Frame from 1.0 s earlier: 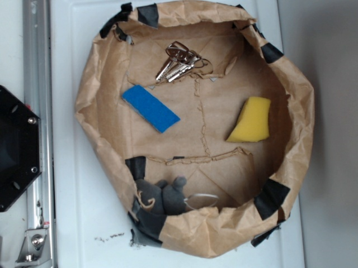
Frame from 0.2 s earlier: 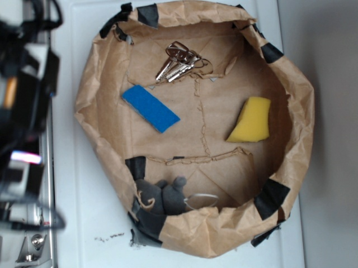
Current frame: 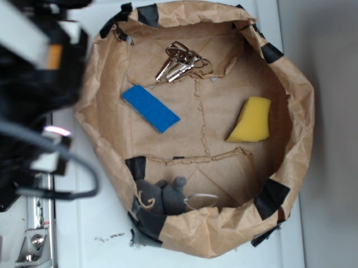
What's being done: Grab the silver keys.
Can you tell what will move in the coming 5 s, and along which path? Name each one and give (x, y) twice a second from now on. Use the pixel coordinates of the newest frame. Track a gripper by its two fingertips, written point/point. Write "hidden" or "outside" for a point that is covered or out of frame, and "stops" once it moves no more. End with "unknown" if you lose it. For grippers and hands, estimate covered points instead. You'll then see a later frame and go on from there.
robot's right gripper: (76, 72)/(63, 150) (135, 77)/(126, 143) (166, 75)/(157, 134) (166, 75)/(157, 133) (172, 71)/(164, 129) (188, 58)/(183, 112) (191, 53)/(186, 106) (190, 52)/(185, 105) (187, 49)/(183, 96) (184, 63)/(182, 88) (187, 66)/(186, 80)

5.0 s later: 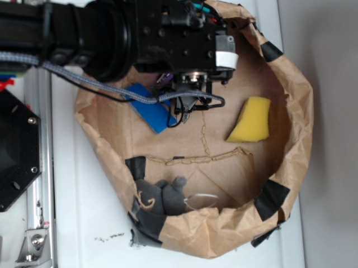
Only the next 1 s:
robot's right gripper: (187, 66)/(186, 80) (180, 70)/(179, 85) (176, 112)/(176, 131)

